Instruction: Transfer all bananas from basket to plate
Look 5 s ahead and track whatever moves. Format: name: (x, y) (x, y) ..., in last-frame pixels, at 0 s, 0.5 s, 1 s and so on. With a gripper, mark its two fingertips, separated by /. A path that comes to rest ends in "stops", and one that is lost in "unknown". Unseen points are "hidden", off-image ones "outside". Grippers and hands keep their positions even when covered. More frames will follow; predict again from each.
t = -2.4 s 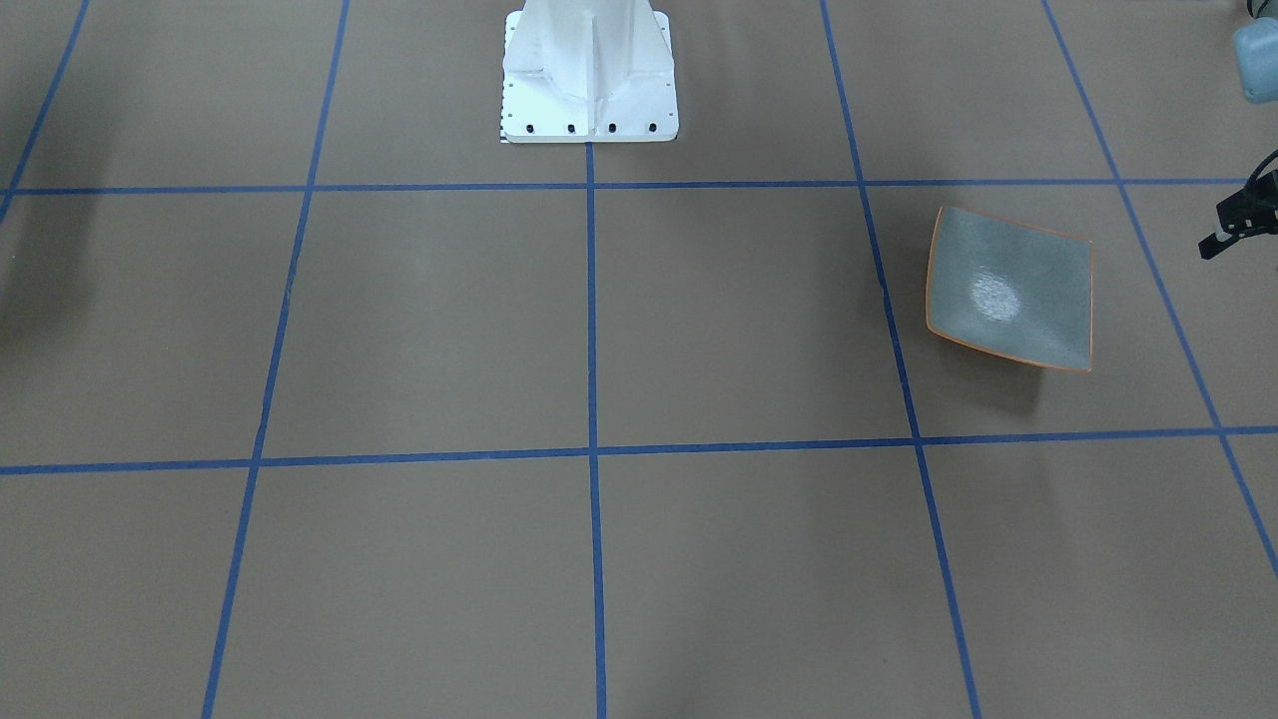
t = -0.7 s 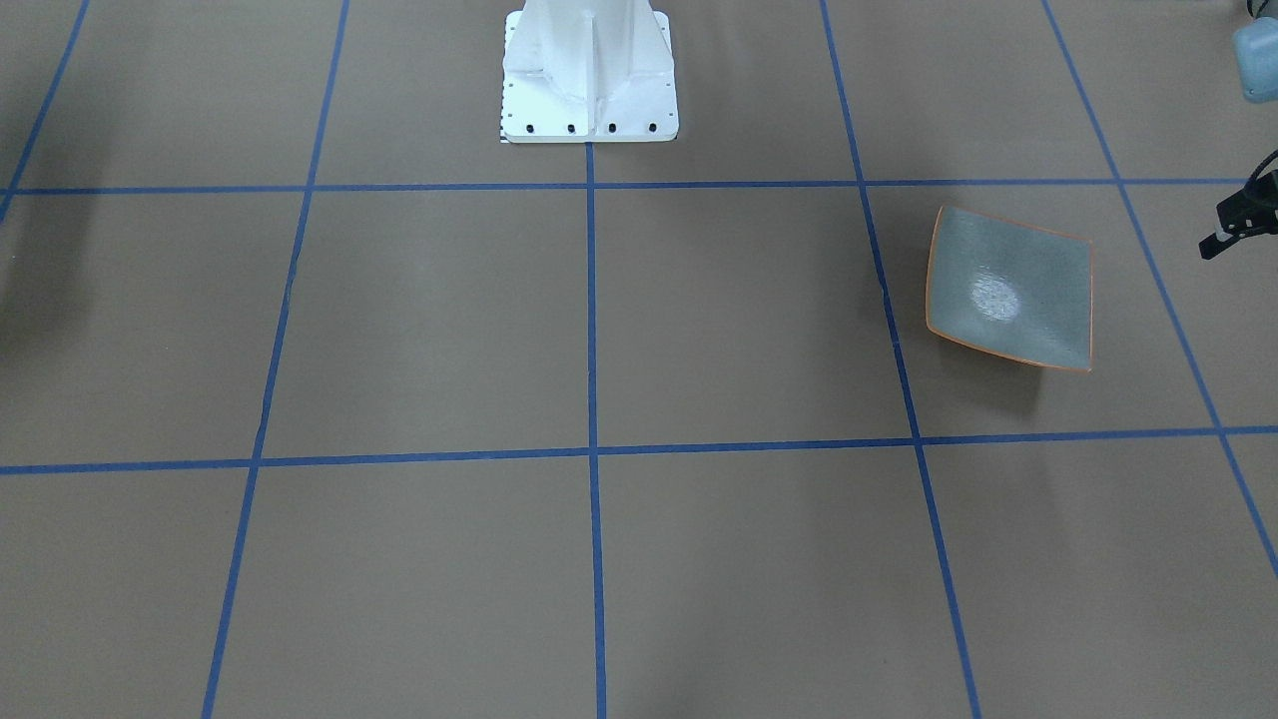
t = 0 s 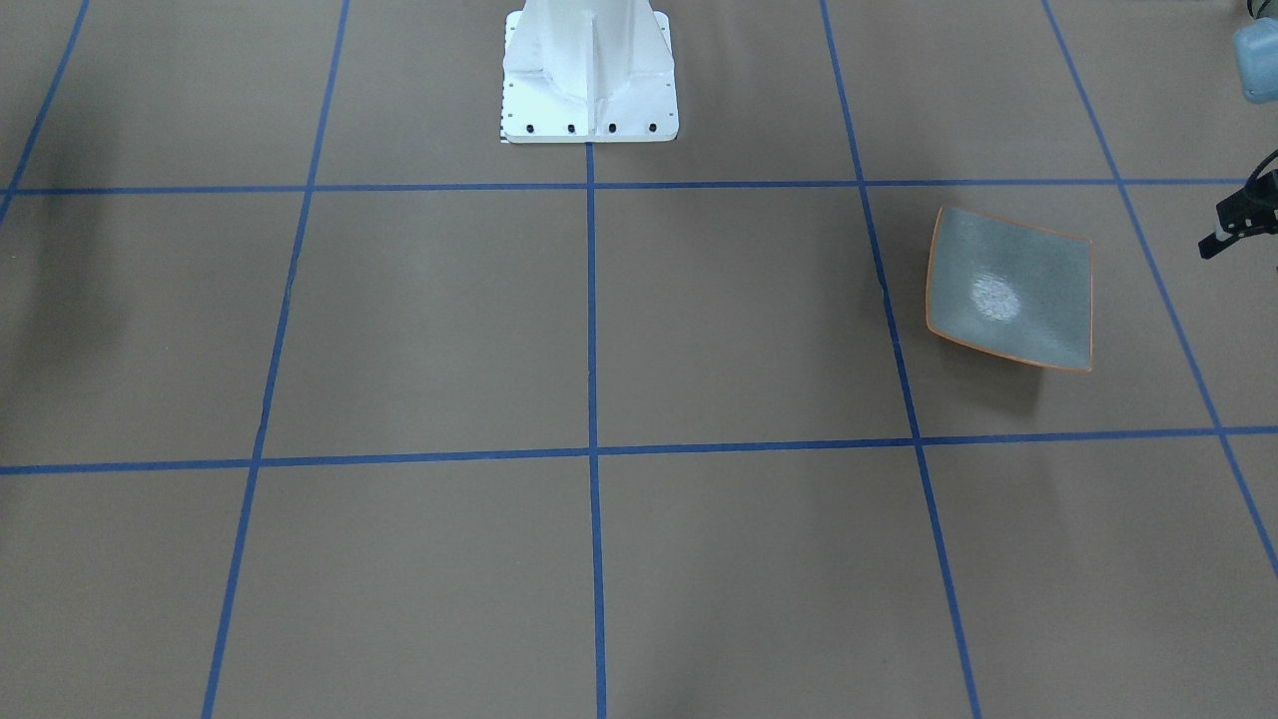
yellow banana: hidden (20, 421) (140, 415) (340, 403) (439, 378) (484, 344) (525, 315) (536, 311) (541, 308) stops
robot's left gripper: (1276, 278)/(1204, 255) (1262, 291)/(1190, 267) (1195, 353)/(1121, 328) (1026, 384)/(954, 362) (848, 379)/(781, 361) (731, 339)/(663, 309) (629, 310)/(563, 277) (576, 287)/(514, 259) (569, 288)/(510, 261) (556, 286)/(512, 266) (550, 282)/(522, 270)
robot's right gripper: outside outside (199, 401)/(163, 398) (400, 358)/(365, 360) (503, 307)/(472, 312) (539, 267)/(510, 277) (554, 251)/(525, 263) (565, 236)/(537, 252) (567, 227)/(539, 244) (571, 223)/(543, 241) (564, 211)/(512, 248)

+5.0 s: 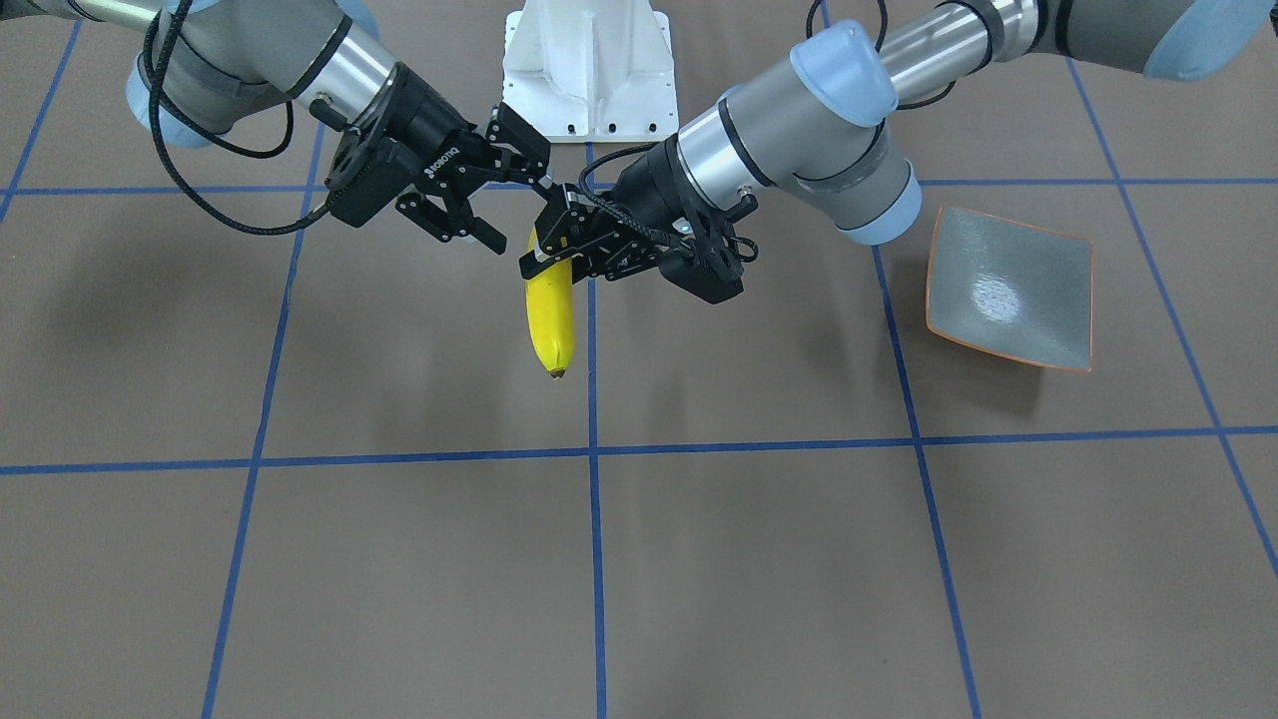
yellow banana: (549, 302) (658, 303) (784, 300) (912, 295) (1040, 290) (1046, 286) (1024, 282) (1002, 278) stops
robot's left gripper: (551, 282)/(524, 270) (702, 307)/(679, 300) (934, 335)/(916, 333) (1028, 311)/(1009, 311) (1055, 291)/(1036, 291) (1056, 287)/(1036, 288) (1054, 289)/(1030, 289) (1045, 294)/(1018, 293) (1029, 309)/(997, 305) (1027, 316)/(989, 309) (1026, 319)/(986, 311)
robot's right gripper: (560, 210)/(506, 248) (425, 231)/(367, 267) (330, 299)/(273, 318) (311, 324)/(253, 338) (307, 329)/(249, 342) (298, 324)/(242, 338) (287, 324)/(233, 340) (238, 337)/(181, 352) (19, 358)/outside outside outside

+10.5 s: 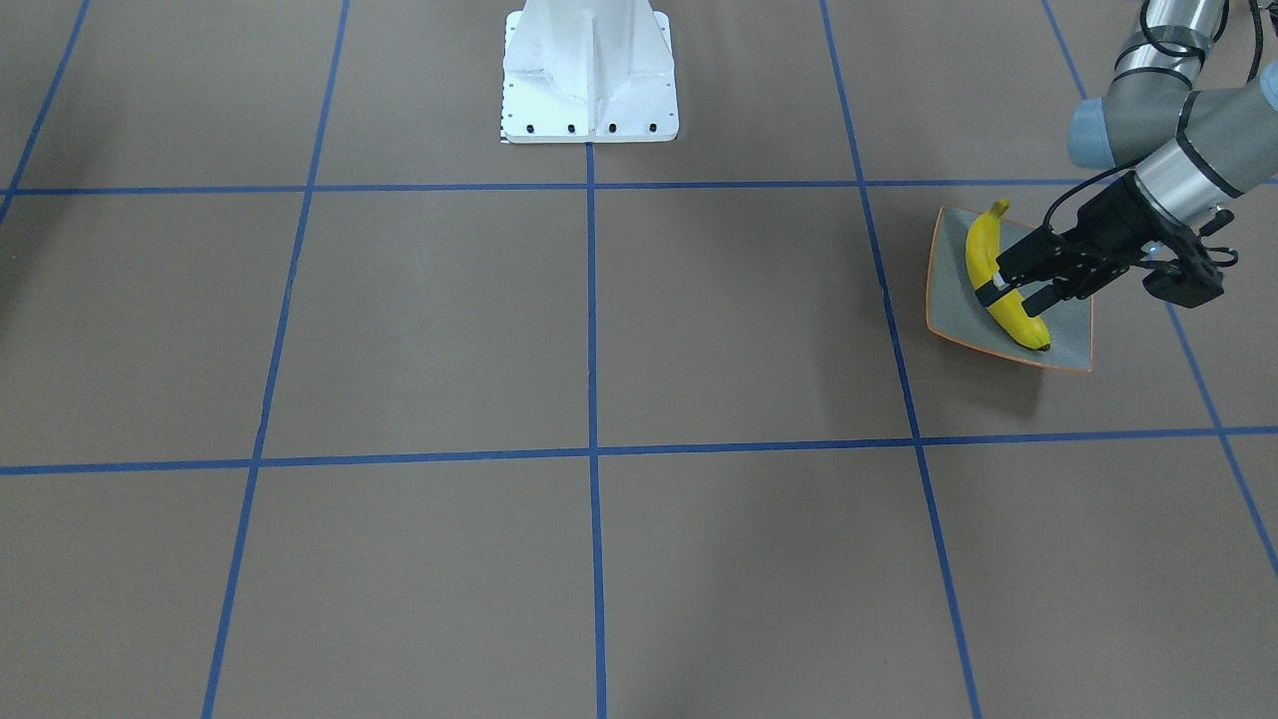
yellow banana: hidden hidden (74, 363) (292, 361) (492, 359) (520, 351) (549, 343) (565, 335) (572, 328) (580, 321) (615, 324)
robot's left gripper: (1022, 312)/(979, 301) (989, 360)/(944, 350) (895, 401)/(849, 396) (755, 388)/(703, 384) (633, 340)/(582, 331) (601, 322)/(552, 309) (594, 318)/(545, 307) (586, 315)/(540, 304) (574, 314)/(542, 308) (569, 310)/(548, 306) (606, 320)/(587, 318)
robot's right gripper: outside outside (88, 384)/(54, 389) (372, 326)/(340, 336) (506, 286)/(477, 299) (558, 268)/(529, 281) (564, 267)/(535, 281) (574, 264)/(545, 279) (586, 254)/(558, 270) (592, 250)/(558, 269) (543, 226)/(476, 269)

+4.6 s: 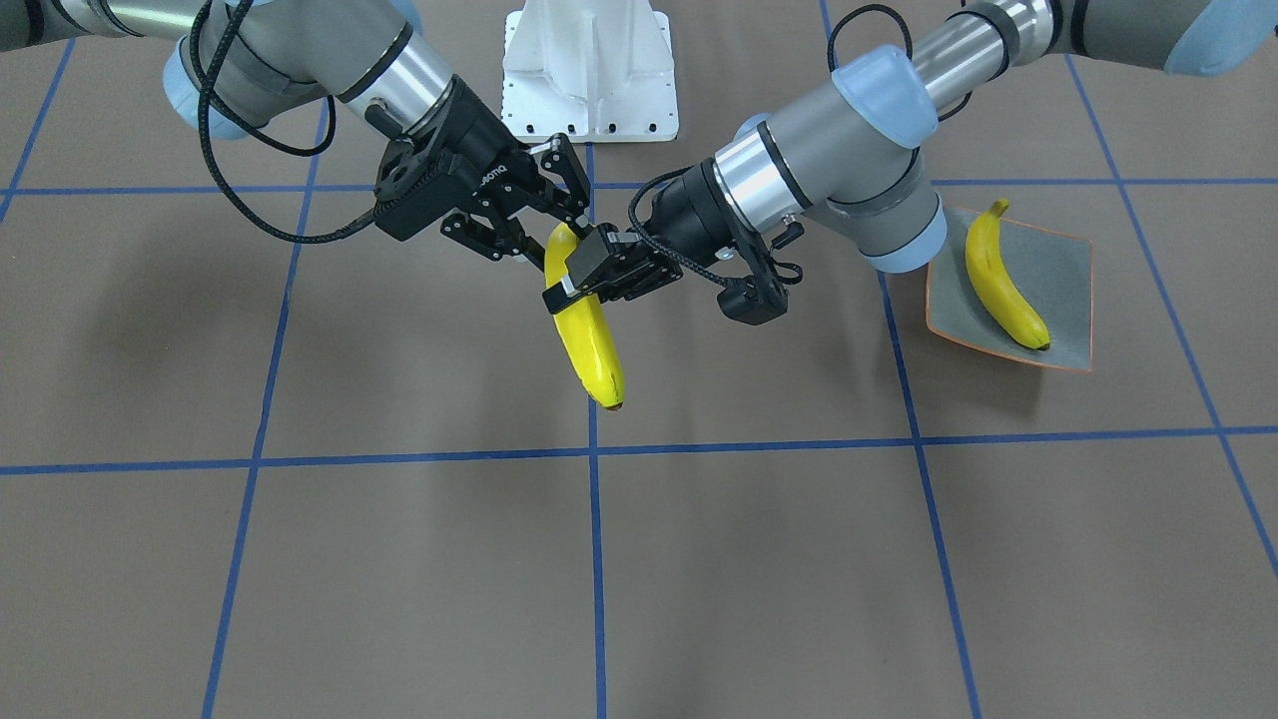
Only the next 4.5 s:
yellow banana: (581, 320) (624, 325) (773, 322) (936, 319) (1085, 314) (1098, 300) (1111, 286) (1100, 279) (1072, 279) (1044, 278)
robot's left gripper: (569, 309)/(548, 305) (635, 324)/(618, 323) (860, 342)/(847, 344) (1001, 323)/(989, 327) (1070, 319)/(1056, 323) (1107, 327)/(1088, 331) (1108, 290)/(1087, 294) (1085, 274)/(1064, 279) (1052, 271)/(1032, 276) (1041, 273)/(1021, 278)
robot's right gripper: (592, 246)/(551, 270) (520, 233)/(453, 274) (436, 280)/(369, 311) (407, 303)/(340, 327) (397, 318)/(330, 339) (366, 337)/(300, 353) (341, 348)/(275, 362) (334, 350)/(268, 362) stops

